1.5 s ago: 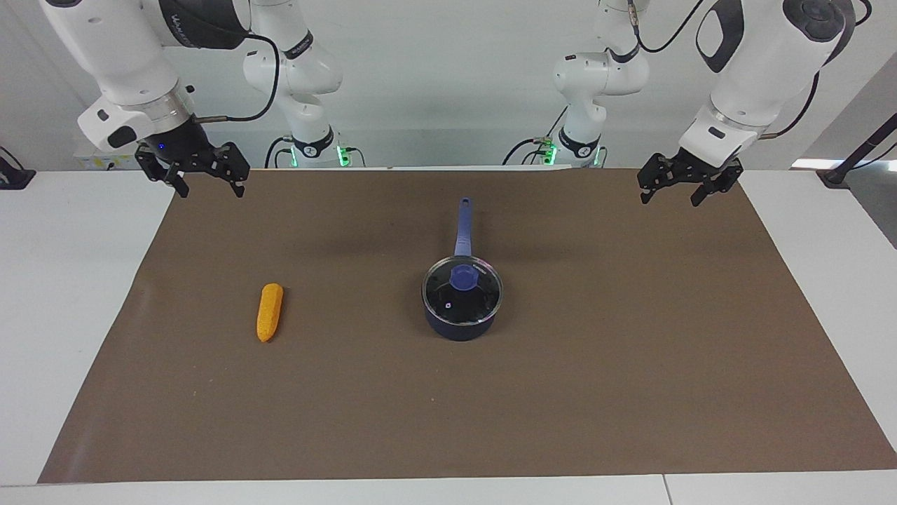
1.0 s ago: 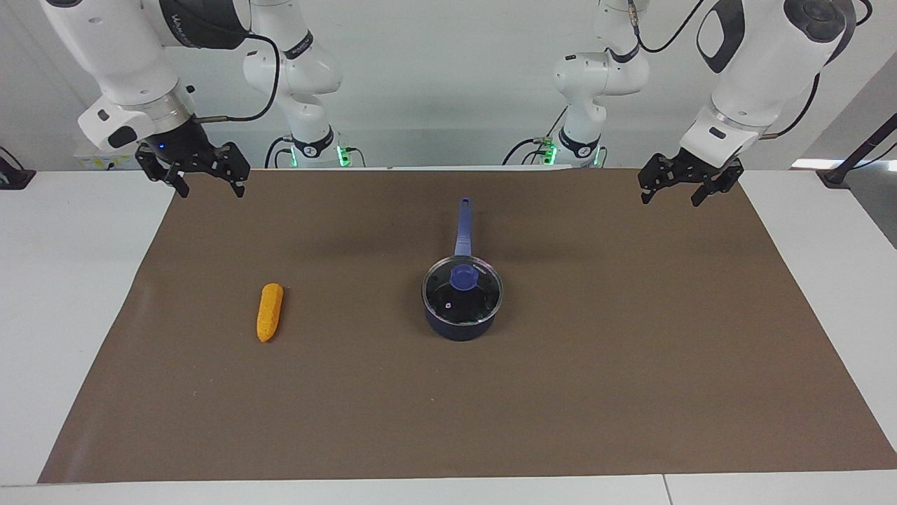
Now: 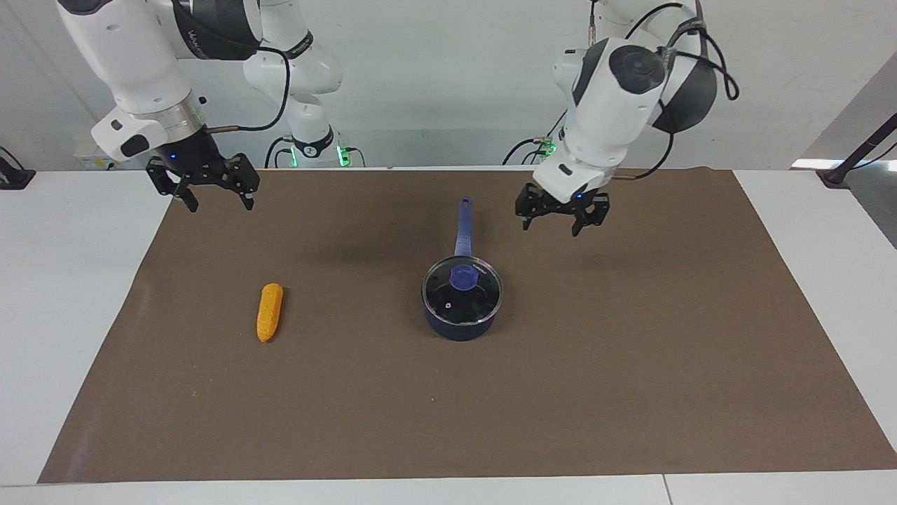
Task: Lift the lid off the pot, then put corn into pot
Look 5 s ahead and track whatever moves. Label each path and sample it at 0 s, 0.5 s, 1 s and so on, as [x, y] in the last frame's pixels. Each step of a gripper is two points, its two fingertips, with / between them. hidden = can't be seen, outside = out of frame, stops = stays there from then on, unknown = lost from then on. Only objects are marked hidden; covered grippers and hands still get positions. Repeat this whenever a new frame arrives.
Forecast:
glass lid with blue knob: [461, 288] [461, 288] [461, 288] [461, 288] [461, 288] [461, 288] [461, 288] [466, 287] [499, 283] [587, 291] [668, 299]
yellow corn cob: [269, 311] [269, 311] [269, 311] [269, 311] [269, 311] [269, 312] [269, 313] [274, 309] [298, 286] [394, 259] [457, 280]
robot's left gripper: [529, 226]/[574, 232] [459, 254]/[502, 258] [444, 271]/[485, 275] [441, 272]/[482, 276] [440, 274]/[481, 277] [444, 277]/[482, 280] [449, 279]/[478, 282] [450, 280]/[477, 282] [475, 272]/[503, 273] [571, 280]/[600, 279] [672, 289]/[698, 288]
robot's right gripper: [197, 208]/[248, 207] [197, 207]/[249, 205] [200, 215]/[251, 214] [229, 266]/[275, 263] [251, 311]/[292, 307] [255, 311]/[294, 306] [264, 311]/[280, 309] [266, 309]/[283, 306] [282, 281]/[301, 278] [385, 256]/[404, 254] [459, 278]/[477, 276]

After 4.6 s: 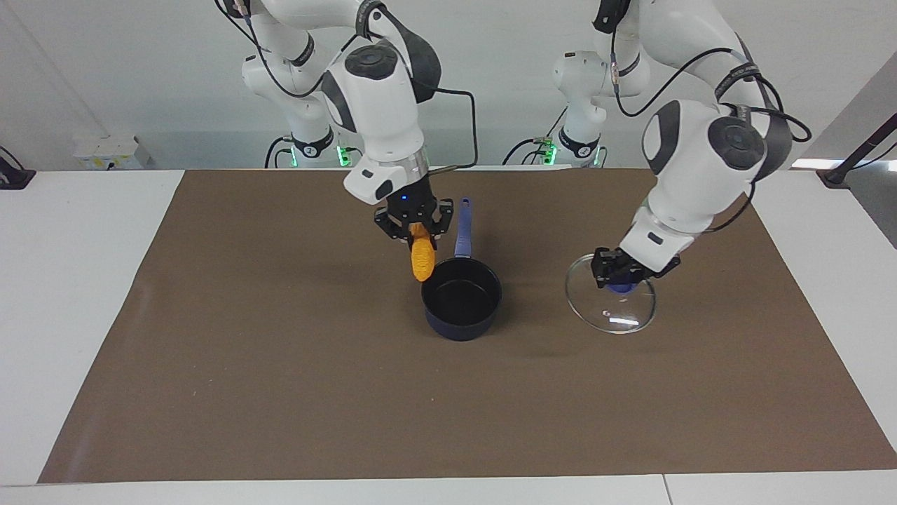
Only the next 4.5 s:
glass lid with blue knob: [611, 293] [684, 300] [675, 306] [668, 309] stops
yellow corn cob: [422, 252] [467, 288] [463, 296] [458, 301] stops
robot's left gripper: [600, 283]/[629, 283] [679, 294]/[704, 292] [670, 301]/[693, 299] [664, 302]/[687, 300] [668, 289]/[706, 288] [694, 238]/[739, 238] [679, 196]/[725, 196] [652, 198]/[699, 198] stops
robot's right gripper: [412, 251]/[431, 249] [455, 287]/[473, 286] [452, 297]/[469, 296] [442, 292]/[479, 289] [359, 268]/[407, 268] [241, 218]/[293, 220] [217, 196]/[270, 198] [181, 180]/[234, 183] [173, 181]/[226, 185] [174, 183]/[227, 185]

